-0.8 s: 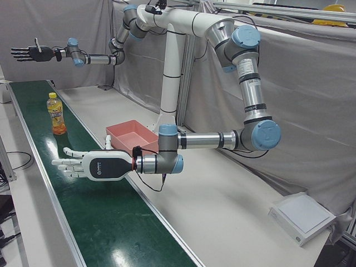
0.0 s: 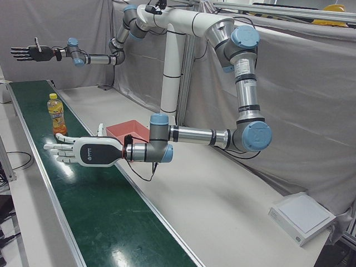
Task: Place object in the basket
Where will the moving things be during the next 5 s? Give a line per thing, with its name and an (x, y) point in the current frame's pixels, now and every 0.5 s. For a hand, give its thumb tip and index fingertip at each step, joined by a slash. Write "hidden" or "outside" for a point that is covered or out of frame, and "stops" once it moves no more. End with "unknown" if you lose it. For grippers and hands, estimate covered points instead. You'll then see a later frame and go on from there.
orange drink bottle with yellow cap: (57, 116) (57, 117) (58, 117) (58, 118) (59, 119) (59, 119) (59, 120) (60, 121) (60, 122) (62, 122) (65, 123)
right robot hand: (101, 124)/(56, 135) (97, 118)/(51, 127) (95, 116)/(51, 124) (92, 115)/(50, 123) (90, 114)/(47, 122) (87, 114)/(45, 121) (84, 113)/(43, 120) (82, 112)/(41, 118) (80, 111)/(40, 117) (76, 111)/(45, 116) (72, 111)/(52, 115)

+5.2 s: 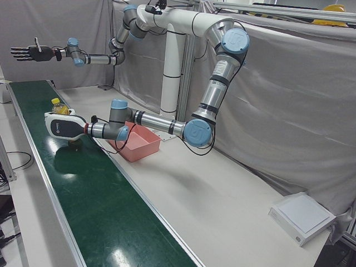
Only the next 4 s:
orange drink bottle with yellow cap: (66, 123) (68, 119) (79, 116) (91, 114) (104, 112) (115, 111) (125, 121) (134, 135) (142, 146)
right robot hand: (71, 111)/(55, 115) (72, 107)/(58, 112) (82, 105)/(69, 109) (95, 103)/(83, 108) (107, 102)/(95, 106) (118, 102)/(102, 105) (127, 101)/(106, 105) (134, 100)/(108, 104) (140, 99)/(110, 103)

